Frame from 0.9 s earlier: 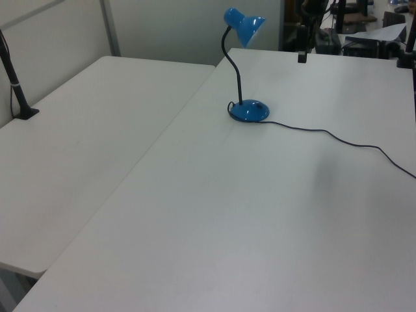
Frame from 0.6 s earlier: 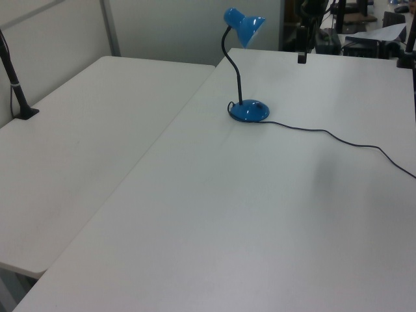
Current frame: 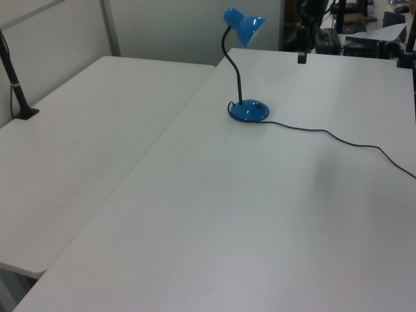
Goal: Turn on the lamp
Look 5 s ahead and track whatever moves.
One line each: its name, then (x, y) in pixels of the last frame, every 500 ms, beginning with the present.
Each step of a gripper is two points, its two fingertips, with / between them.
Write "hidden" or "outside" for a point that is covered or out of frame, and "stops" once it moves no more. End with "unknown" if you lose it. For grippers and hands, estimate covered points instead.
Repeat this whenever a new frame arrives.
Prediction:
gripper: (310, 49)/(302, 63) (310, 49)/(302, 63) (310, 49)/(302, 62) (310, 49)/(302, 62) (310, 49)/(302, 62) (310, 49)/(302, 62) (310, 49)/(302, 62) (307, 57)/(305, 62) (302, 57)/(302, 58) (298, 66)/(297, 67) (283, 90)/(283, 90)

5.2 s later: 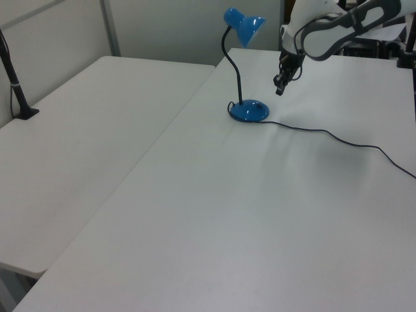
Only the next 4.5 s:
gripper: (279, 94)/(279, 94) (268, 96)/(268, 97) (266, 98)/(266, 98) (262, 101)/(262, 102) (259, 103)/(259, 103) (257, 103)/(257, 103) (255, 101)/(255, 101) (271, 98)/(271, 99) (286, 81)/(285, 83) (301, 57)/(293, 70)

